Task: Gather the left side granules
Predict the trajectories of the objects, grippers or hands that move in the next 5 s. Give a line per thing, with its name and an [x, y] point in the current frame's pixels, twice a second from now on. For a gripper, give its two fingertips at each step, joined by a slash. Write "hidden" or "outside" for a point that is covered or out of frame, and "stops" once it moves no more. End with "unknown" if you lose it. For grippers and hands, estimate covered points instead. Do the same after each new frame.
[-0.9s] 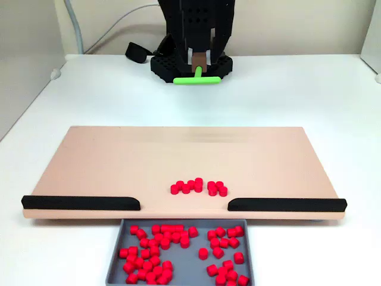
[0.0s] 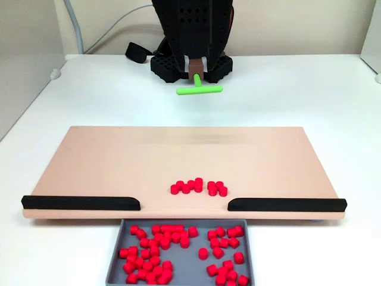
green T-shaped pusher with brown handle: [198, 79] [197, 79] [202, 79] [221, 84] [241, 93] [260, 104] [271, 126] [272, 143] [269, 159] [266, 173] [256, 180]
gripper: [186, 68]/[195, 68] [186, 68]/[195, 68] [195, 68]/[204, 68] [220, 67]/[230, 68] [251, 77]/[258, 79] [273, 88]/[280, 91] [295, 115]/[301, 120] [292, 129]/[297, 134] [289, 152]/[292, 158] [288, 163]/[291, 169] [274, 172]/[277, 179]

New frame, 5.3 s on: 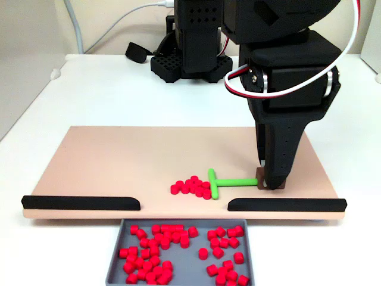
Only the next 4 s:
green T-shaped pusher with brown handle: [246, 182] [231, 184] [238, 180] [262, 143] [234, 87] [196, 83] [186, 85] [180, 84] [185, 83]
red cylindrical granule: [185, 189] [174, 191] stops
red cylindrical granule: [193, 188] [183, 191] stops
red cylindrical granule: [198, 184] [190, 184] stops
red cylindrical granule: [206, 186] [191, 189] stops
red cylindrical granule: [199, 192] [191, 195] stops
red cylindrical granule: [207, 194] [192, 201] stops
gripper: [264, 175]/[266, 181] [249, 177]/[251, 184] [248, 177]/[250, 183] [289, 129]/[295, 133] [234, 73]/[244, 74] [183, 72]/[192, 72] [176, 73]/[186, 73] [176, 71]/[185, 71] [179, 71]/[189, 72]

